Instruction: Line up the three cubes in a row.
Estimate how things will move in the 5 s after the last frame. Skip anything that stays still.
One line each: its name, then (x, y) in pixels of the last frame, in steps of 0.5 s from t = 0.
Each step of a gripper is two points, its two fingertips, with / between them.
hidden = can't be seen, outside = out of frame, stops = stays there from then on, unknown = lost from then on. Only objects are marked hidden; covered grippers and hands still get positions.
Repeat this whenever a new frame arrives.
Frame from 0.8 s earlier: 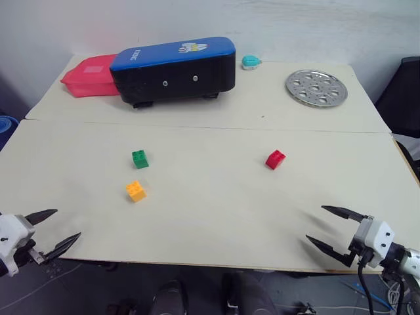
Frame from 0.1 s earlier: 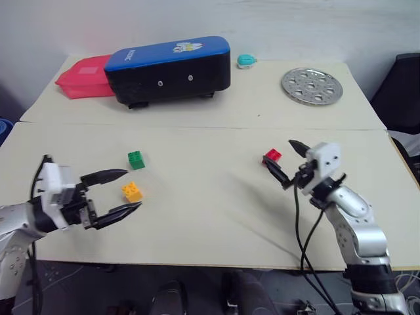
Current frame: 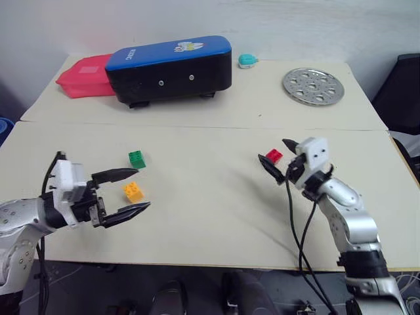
red toy brick: (273, 157) (268, 157) (264, 203) (262, 206) (264, 207) stops
green toy brick: (136, 160) (135, 160) (135, 160) (135, 160) (138, 160) (141, 159) (141, 159) (141, 159) (144, 157) (170, 133) (190, 159)
left gripper: (139, 171)/(151, 203) (148, 173)/(158, 207) (150, 178)/(160, 213) (150, 182)/(159, 217) (113, 171)/(130, 192) (75, 161)/(102, 167) (112, 150)/(134, 151) (134, 152)/(156, 152) (136, 155)/(151, 155) (180, 125)/(186, 141) (198, 150)/(203, 168)
right gripper: (282, 139)/(258, 154) (264, 150)/(255, 157) (252, 196)/(252, 211) (249, 197)/(250, 218) (268, 182)/(263, 210) (286, 168)/(277, 202) (285, 165)/(275, 201) (280, 167)/(272, 203) (275, 163)/(264, 200) (282, 168)/(274, 205) (291, 179)/(282, 216)

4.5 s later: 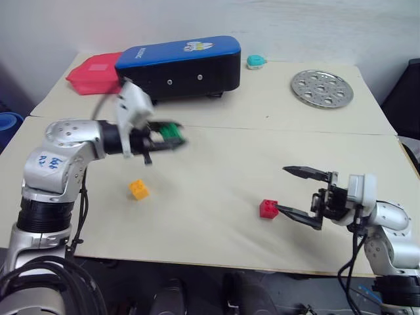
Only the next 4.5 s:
green toy brick: (170, 133) (190, 159) (210, 184) (225, 205) (225, 206) (226, 206) (225, 206) (229, 206) (226, 206) (224, 205)
yellow toy brick: (138, 190) (136, 190) (134, 191) (133, 192) (134, 192) (133, 193) (132, 193) (151, 189) (183, 200) (189, 203)
left gripper: (180, 125)/(186, 141) (198, 150)/(203, 168) (216, 176)/(220, 195) (231, 187)/(234, 211) (144, 176)/(154, 202) (89, 183)/(103, 207) (119, 182)/(130, 203) (151, 180)/(155, 197) (186, 192)/(185, 208) (190, 194)/(187, 216)
right gripper: (282, 168)/(274, 205) (291, 179)/(282, 216) (300, 190)/(290, 226) (305, 196)/(294, 232) (284, 181)/(275, 219) (267, 180)/(263, 221) (268, 188)/(265, 229) (277, 196)/(274, 235) (283, 206)/(279, 246) (286, 206)/(281, 245)

